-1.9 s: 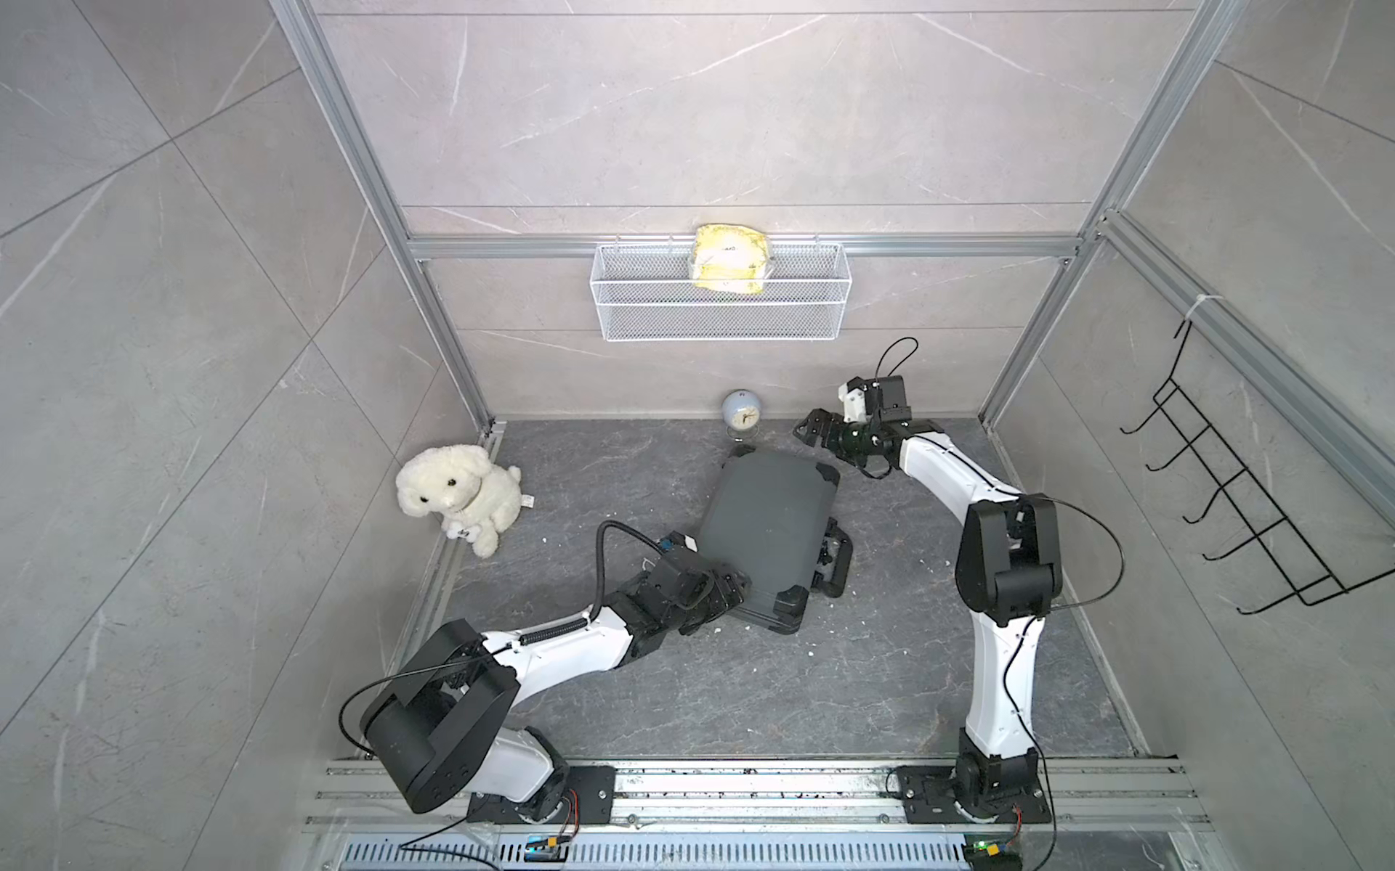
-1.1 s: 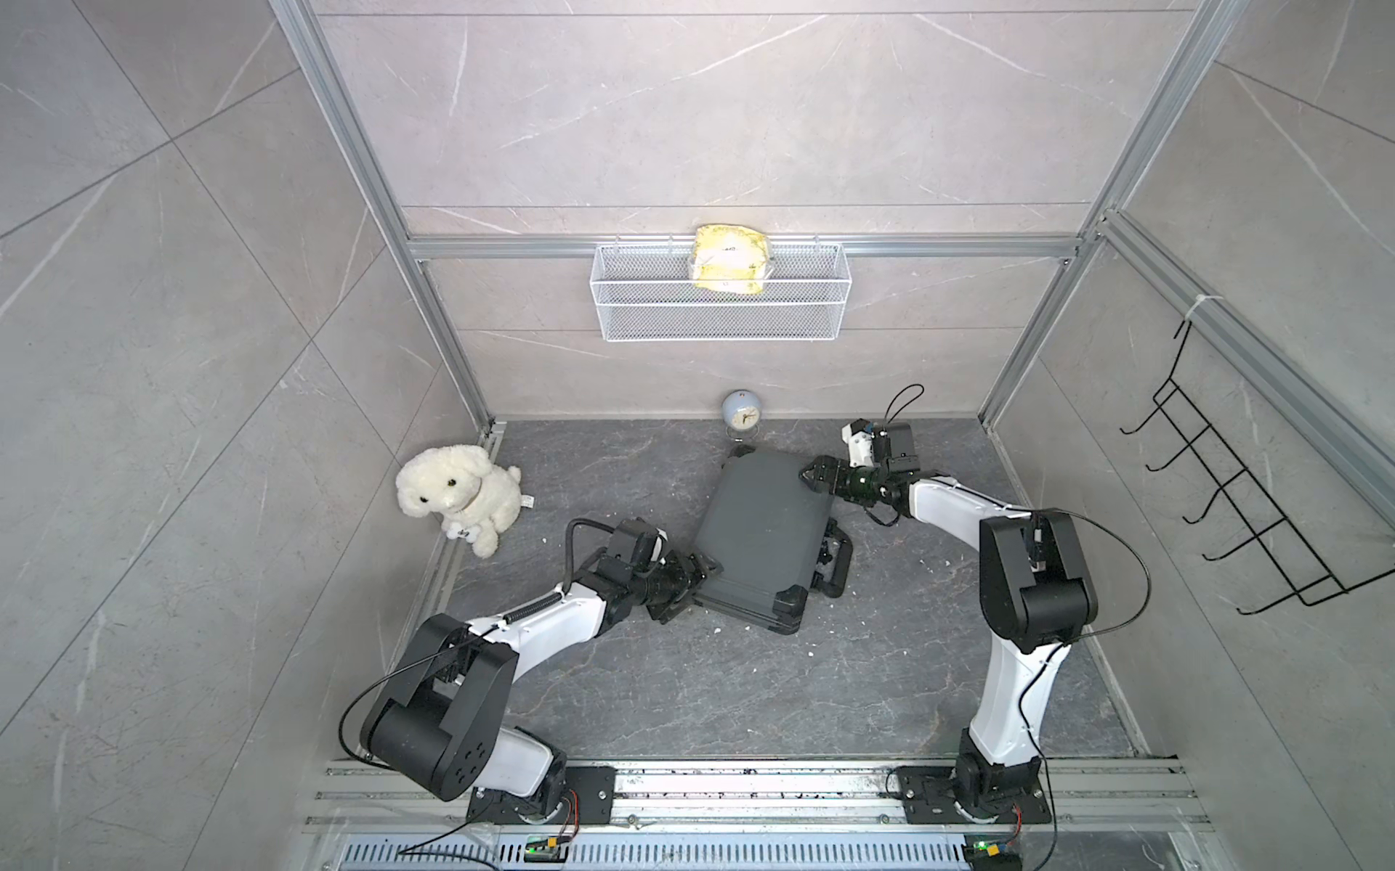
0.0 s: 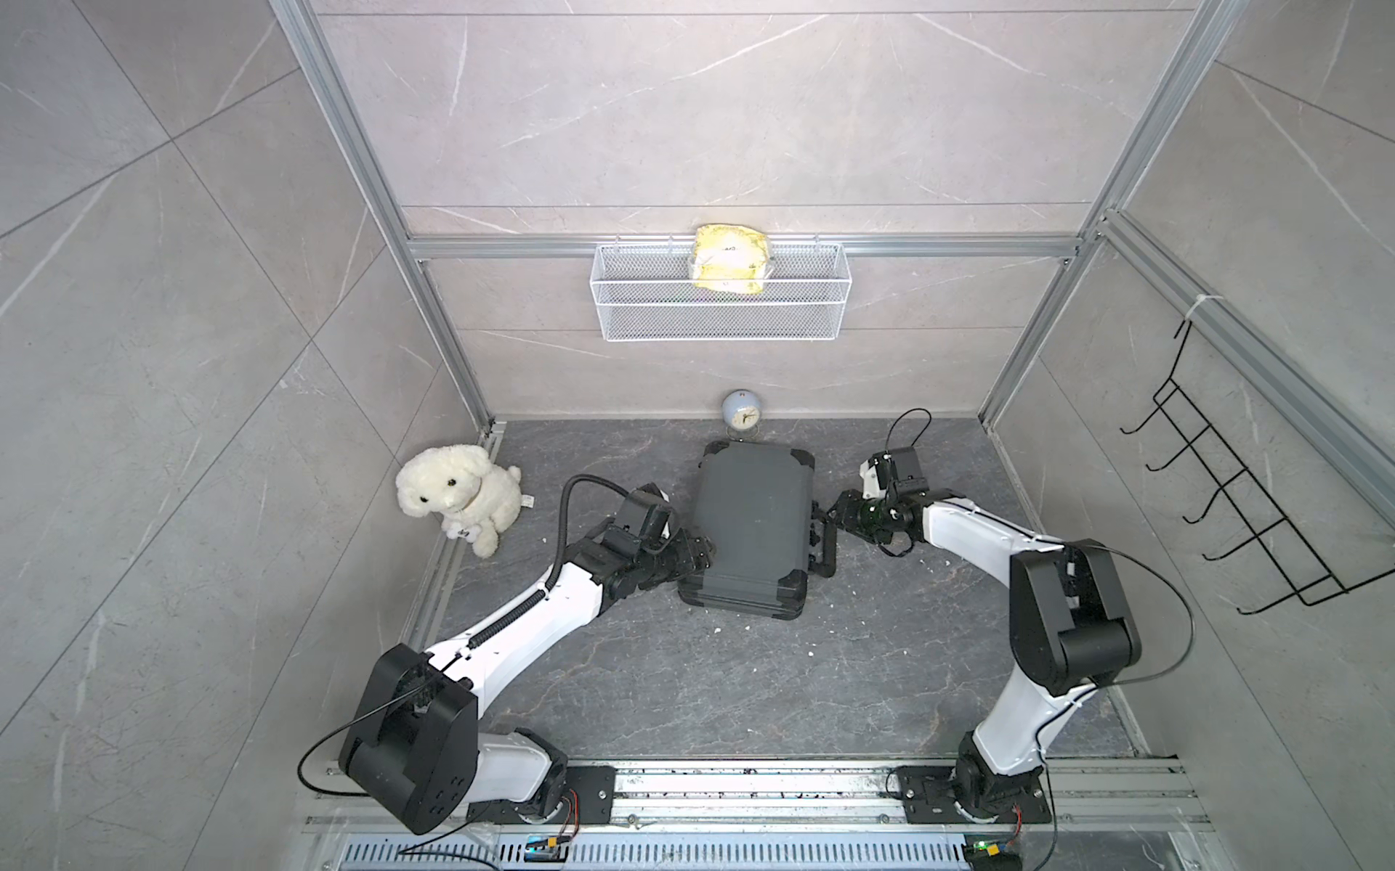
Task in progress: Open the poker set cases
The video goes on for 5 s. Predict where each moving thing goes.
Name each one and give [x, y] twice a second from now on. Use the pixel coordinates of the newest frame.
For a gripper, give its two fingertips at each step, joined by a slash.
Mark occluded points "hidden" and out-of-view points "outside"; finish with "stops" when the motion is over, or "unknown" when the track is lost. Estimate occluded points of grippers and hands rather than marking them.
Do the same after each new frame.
dark grey poker set case: [752, 527] [752, 527] [752, 527] [742, 526] [707, 524] [687, 520] stops
robot's left gripper: [675, 562]/[712, 547] [691, 613]/[730, 599] [701, 619]/[736, 601] [667, 625]/[701, 603] [599, 599]/[630, 569] [572, 558]/[600, 524] [594, 546]/[615, 511] [604, 534]/[625, 501] [605, 506]/[627, 479] [600, 515]/[632, 489] [617, 486]/[652, 463]
robot's right gripper: [828, 515]/[849, 524] [827, 487]/[851, 496] [818, 501]/[845, 504] [814, 511]/[840, 512] [778, 542]/[803, 538] [773, 532]/[812, 532] [746, 467]/[783, 473] [735, 484]/[768, 487] [736, 515]/[773, 519] [748, 539]/[788, 537] [707, 590]/[742, 582]

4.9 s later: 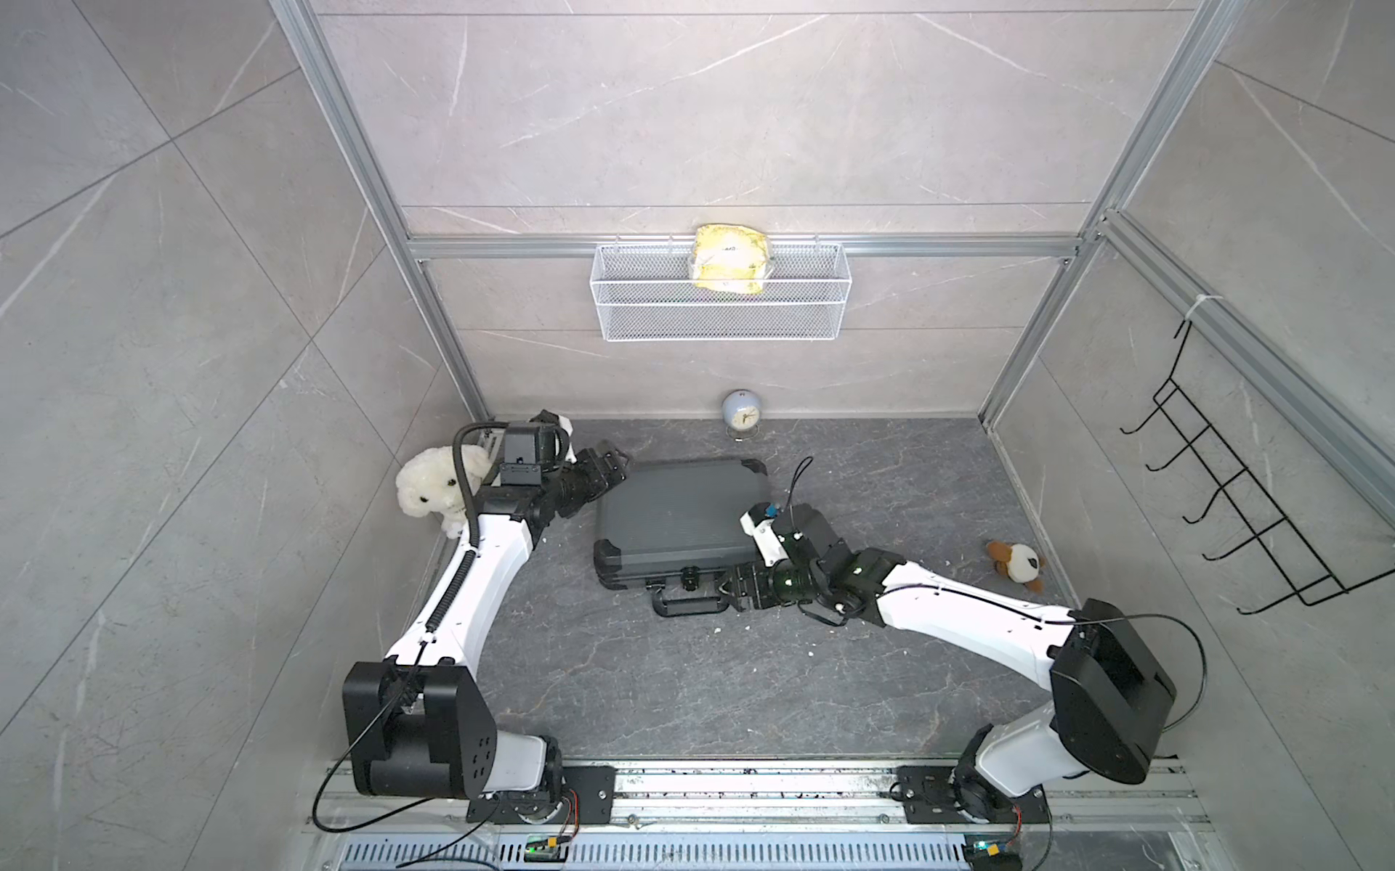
dark grey poker set case: [687, 529] [687, 529] [687, 529] [687, 529] [687, 529] [687, 529] [686, 511] [685, 489] stops
robot's left gripper: [597, 484]/[633, 459] [655, 513]/[685, 493] [656, 508]/[682, 489] [652, 502]/[680, 481] [581, 518]/[612, 485] [600, 575]/[627, 539] [595, 529]/[620, 492] [594, 432]/[619, 400] [570, 430]/[595, 396] [513, 539]/[563, 516] [530, 561]/[582, 553]
robot's right gripper: [717, 587]/[754, 579] [691, 591]/[723, 583] [669, 596]/[699, 587] [670, 599]/[703, 588] [756, 532]/[794, 534] [745, 546]/[781, 554] [734, 510]/[770, 521] [711, 422]/[746, 434] [719, 400]/[755, 411] [835, 493]/[890, 491] [893, 545]/[948, 549]

